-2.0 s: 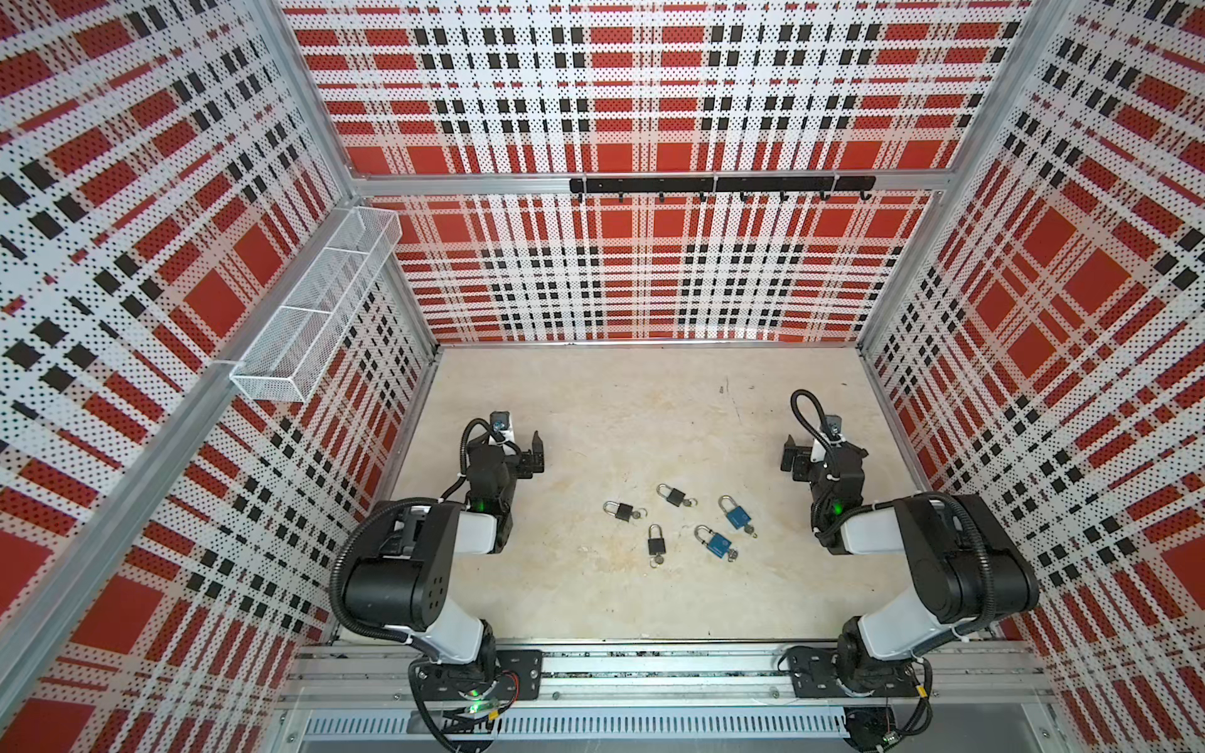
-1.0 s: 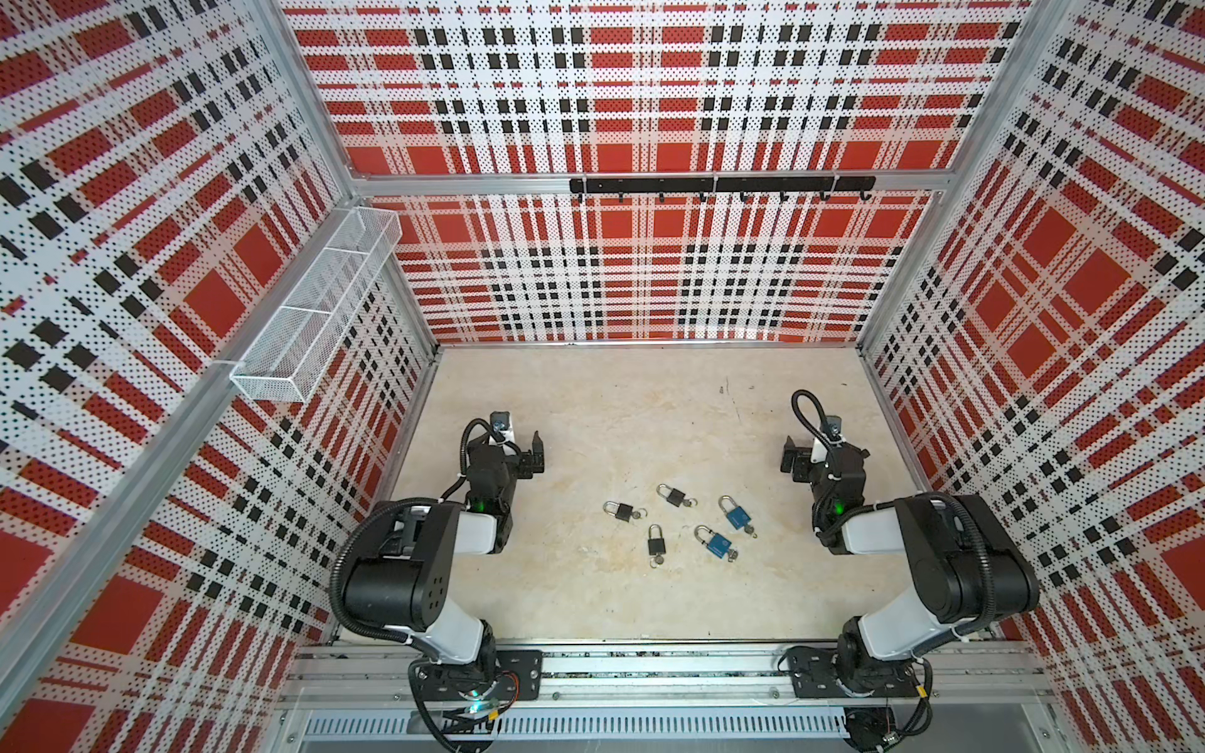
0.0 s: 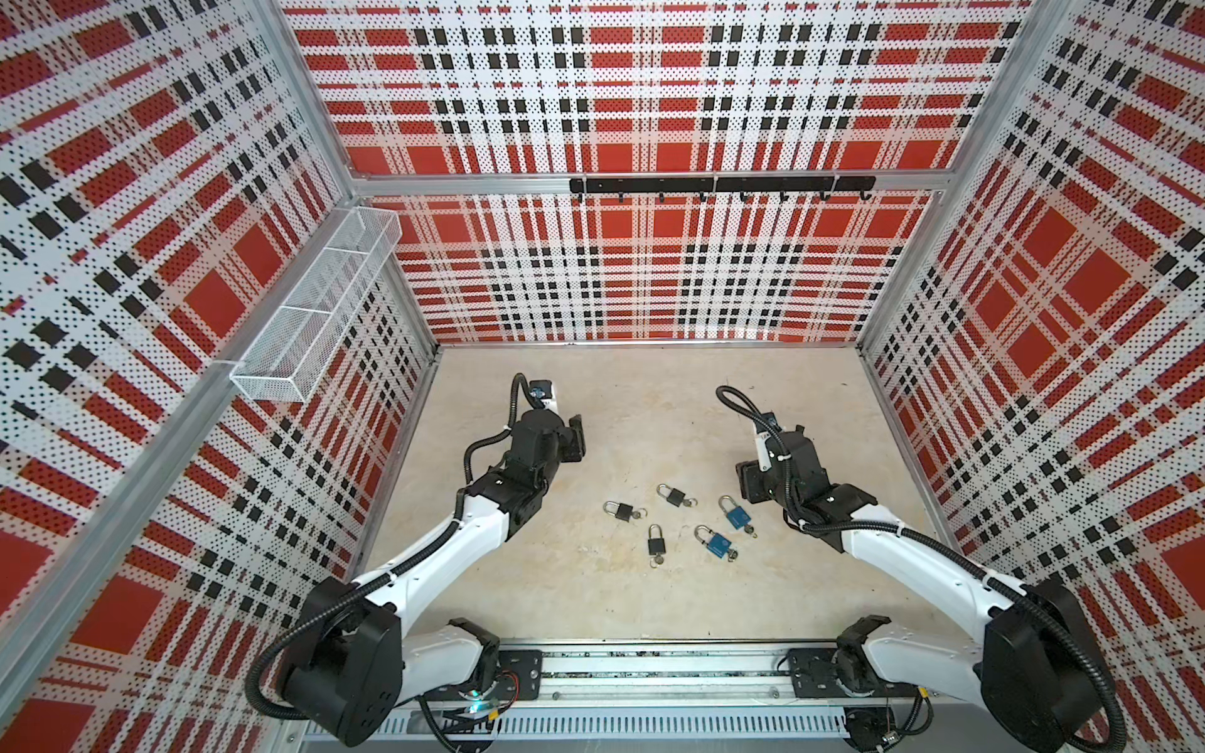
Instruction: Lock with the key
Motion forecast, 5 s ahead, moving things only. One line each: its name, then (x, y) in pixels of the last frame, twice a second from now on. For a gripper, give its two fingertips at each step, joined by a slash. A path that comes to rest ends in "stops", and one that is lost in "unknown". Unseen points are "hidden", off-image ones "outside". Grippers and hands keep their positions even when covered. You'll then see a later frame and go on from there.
blue padlock: (734, 512) (734, 512) (734, 512) (734, 512) (734, 512) hidden (710, 476) (693, 474) (678, 475) stops
robot's left gripper: (548, 419)/(577, 417) (552, 423)/(580, 421) (555, 427)/(581, 425) (555, 428)/(581, 426) (555, 430)/(581, 428) (555, 430)/(580, 429) (569, 427)/(592, 428) (618, 433)/(636, 436) (642, 456)/(657, 457) (657, 457)/(670, 457) (662, 456)/(672, 456)
robot's right gripper: (740, 465)/(768, 459) (731, 510)/(754, 506) (726, 516)/(746, 512) (726, 520)/(743, 516) (727, 519)/(744, 516) (728, 518)/(743, 515) (719, 491)/(735, 486) (690, 489)/(704, 481) (675, 492)/(689, 483) stops

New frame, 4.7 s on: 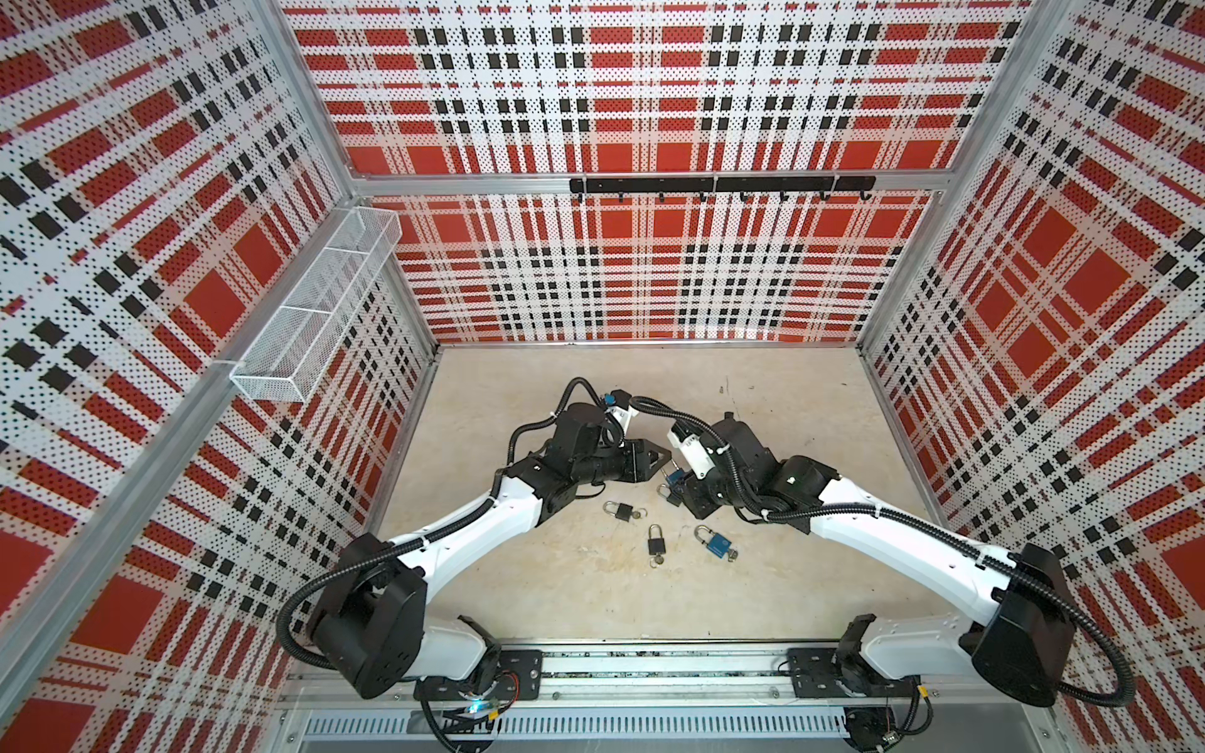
blue padlock: (676, 476) (676, 476) (678, 472) (679, 468) (672, 433) stops
robot's left gripper: (659, 456)/(671, 456) (662, 457)/(673, 457) (670, 457)/(671, 457) (669, 455)/(670, 455) (658, 423)/(659, 422) (669, 413)/(670, 412) (674, 412)/(675, 411) (674, 412)/(674, 411) (673, 411)/(674, 410) (670, 410)/(671, 409) (637, 395)/(646, 389)
robot's right gripper: (672, 489)/(685, 480) (671, 488)/(684, 479) (672, 488)/(686, 478) (666, 476)/(687, 462) (705, 434)/(721, 425) (692, 439)/(702, 431) (691, 435)/(698, 429) (689, 431)/(696, 425) (687, 430)/(692, 425) (687, 431)/(690, 429) (685, 435)/(687, 433)

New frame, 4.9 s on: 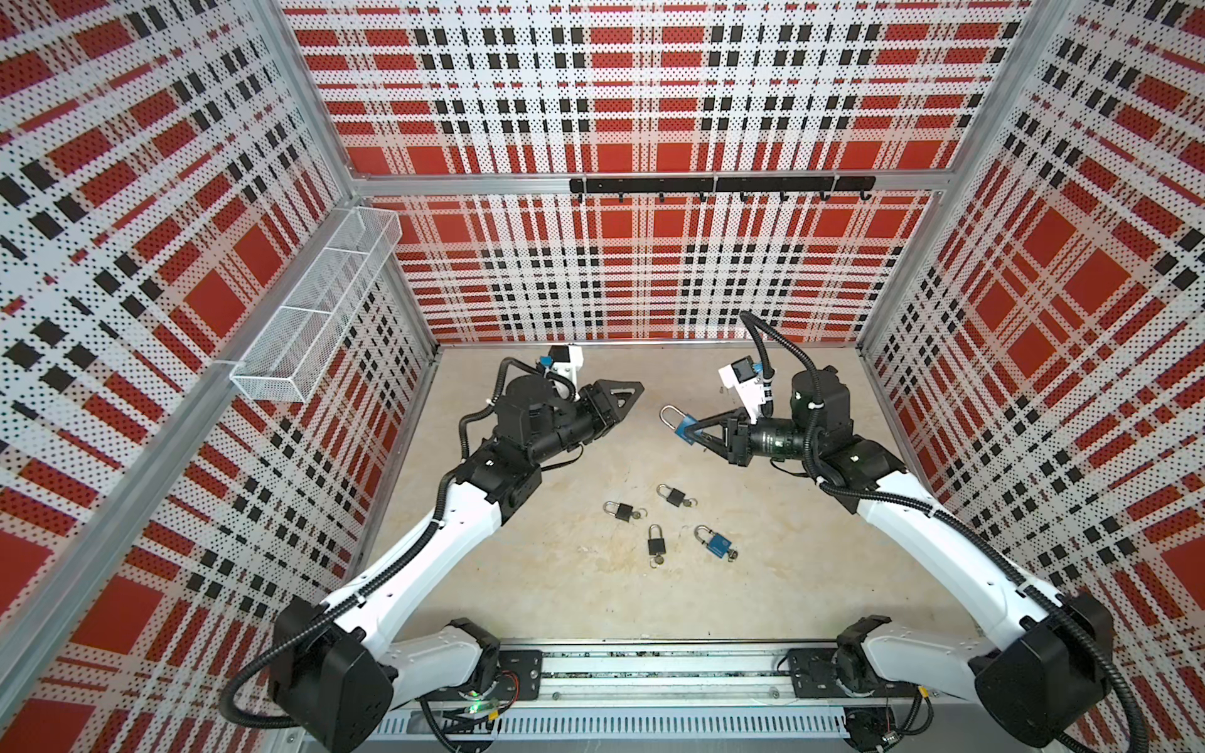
robot's left gripper: (634, 397)/(643, 388) (651, 410)/(658, 410) (655, 421)/(660, 421) (659, 424)/(663, 424) (661, 425)/(662, 425) (661, 423)/(662, 423) (666, 418)/(667, 418) stops

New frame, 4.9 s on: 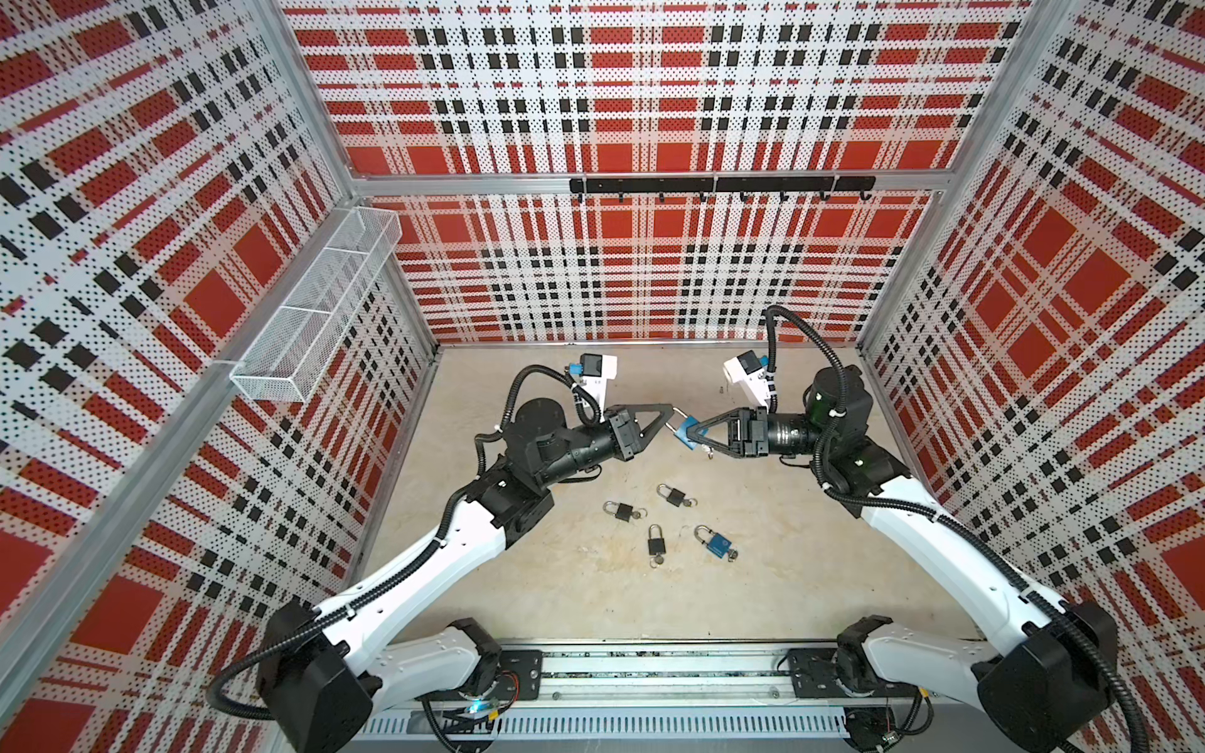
blue padlock: (685, 429) (678, 431) (674, 431) (672, 433) (671, 435) (670, 437) (660, 432) (658, 425) (654, 424) (628, 409) (666, 431)
small silver key: (706, 450) (699, 450) (695, 450) (691, 450) (690, 452) (689, 454) (679, 445) (676, 438) (673, 437) (686, 437) (720, 447)
robot's left gripper: (674, 414)/(675, 414) (666, 420)/(668, 420) (664, 423)/(665, 422) (661, 421)/(662, 420) (662, 429)/(665, 429) (663, 429)/(664, 428) (648, 421)/(649, 421) (646, 415)/(647, 415) (643, 412)/(644, 412) (609, 395)/(610, 394) (670, 432)/(672, 432)
robot's right gripper: (686, 433)/(685, 434) (679, 436)/(678, 437) (674, 435)/(673, 435) (671, 438)/(671, 438) (668, 443)/(668, 442) (666, 441)/(667, 440) (677, 443)/(678, 441) (677, 440)/(678, 439) (675, 437)/(675, 437) (691, 445)/(691, 445) (738, 452)/(738, 453)

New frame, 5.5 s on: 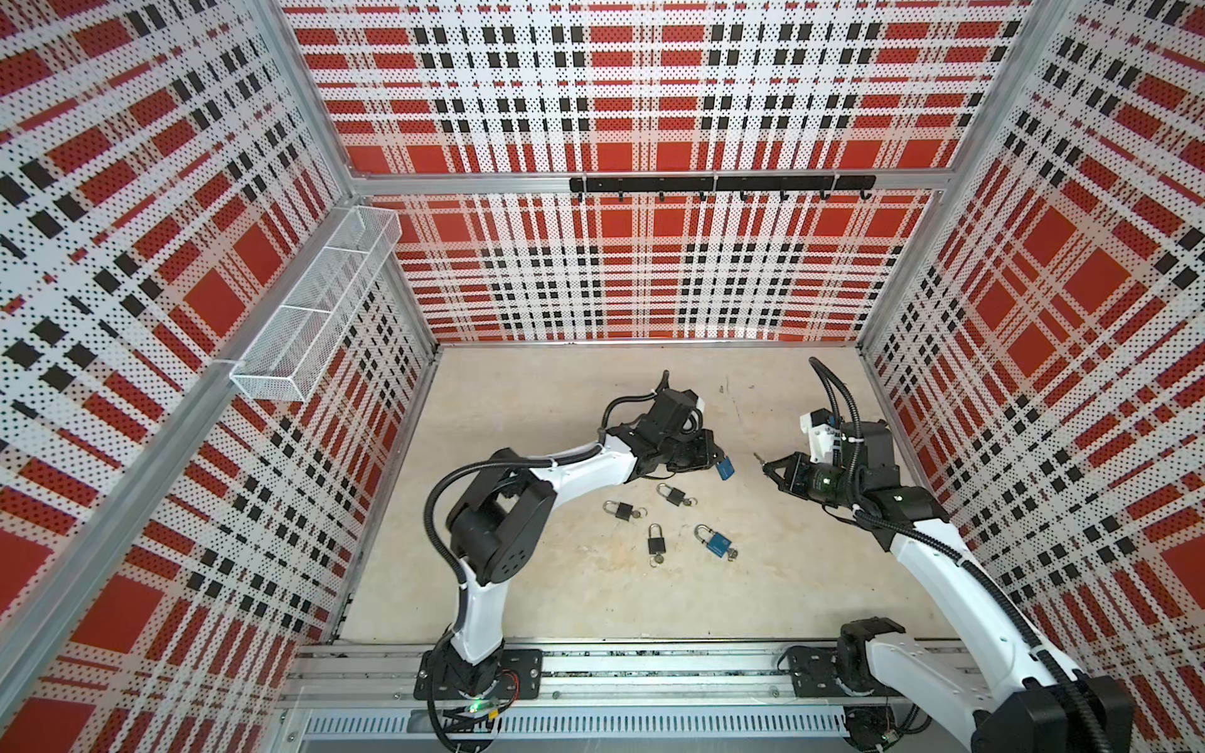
robot's left gripper: (721, 456)/(723, 456) (734, 467)/(737, 467) (728, 470)/(736, 469) (708, 472)/(722, 470) (687, 457)/(700, 453) (673, 450)/(686, 446) (672, 450)/(685, 446) (660, 449)/(673, 444) (626, 459)/(641, 457) (617, 468)/(632, 465) (617, 467)/(632, 463)
robot's right gripper: (765, 468)/(766, 468) (775, 479)/(776, 480) (771, 480)/(772, 480) (765, 480)/(766, 480) (750, 473)/(751, 474) (739, 476)/(740, 476) (737, 473)/(744, 475) (734, 471)/(743, 472) (720, 525)/(739, 520) (708, 540)/(727, 533) (703, 549)/(721, 540)

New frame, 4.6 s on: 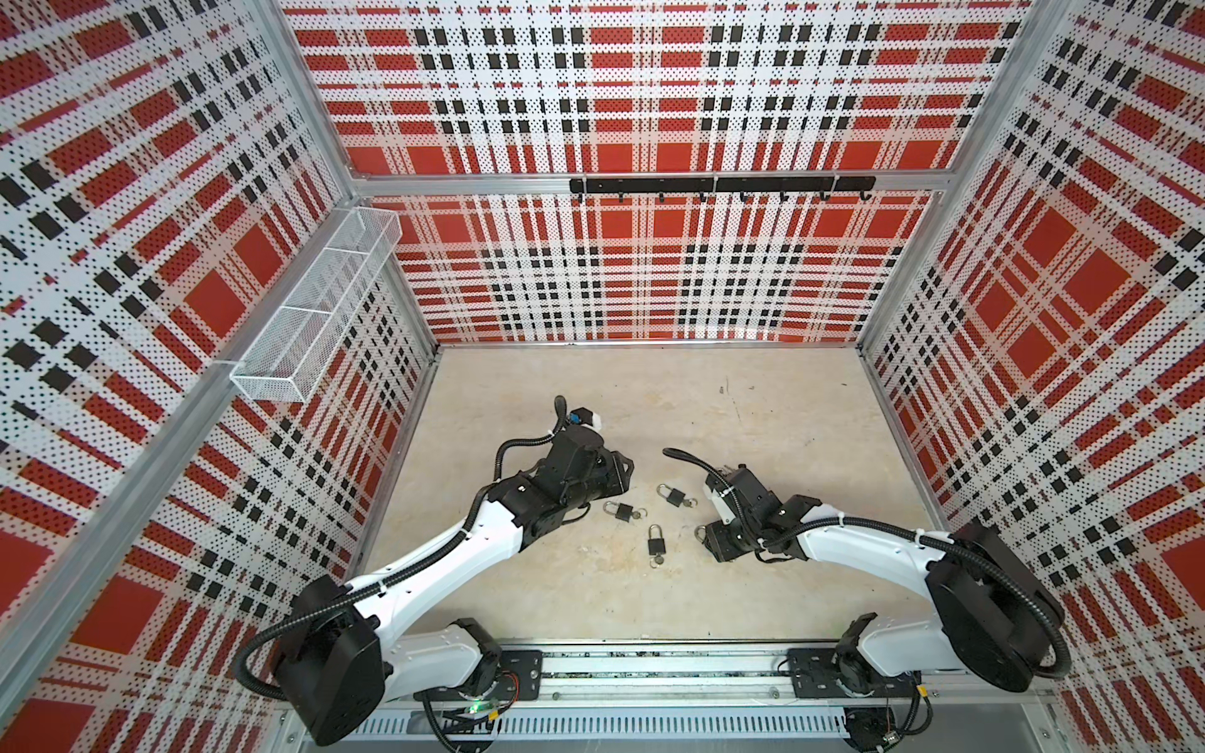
blue padlock: (714, 540) hidden hidden hidden (700, 522) (683, 499) (682, 495) stops
robot's left gripper: (616, 468)/(631, 464) (617, 467)/(632, 463) (616, 469)/(631, 466) (616, 469)/(631, 465) (601, 460)/(614, 455) (648, 478)/(663, 476) (668, 470)/(682, 468) (668, 475)/(681, 473) (673, 476)/(680, 475) (678, 474)/(680, 473) (662, 465)/(664, 464)
robot's right gripper: (707, 543)/(726, 535) (702, 548)/(720, 539) (702, 550)/(720, 540) (701, 548)/(715, 540) (694, 527)/(709, 519) (679, 507)/(693, 498) (674, 506)/(688, 497) (673, 501)/(687, 493) (673, 501)/(687, 492) (674, 501)/(688, 492) (682, 474)/(703, 465)

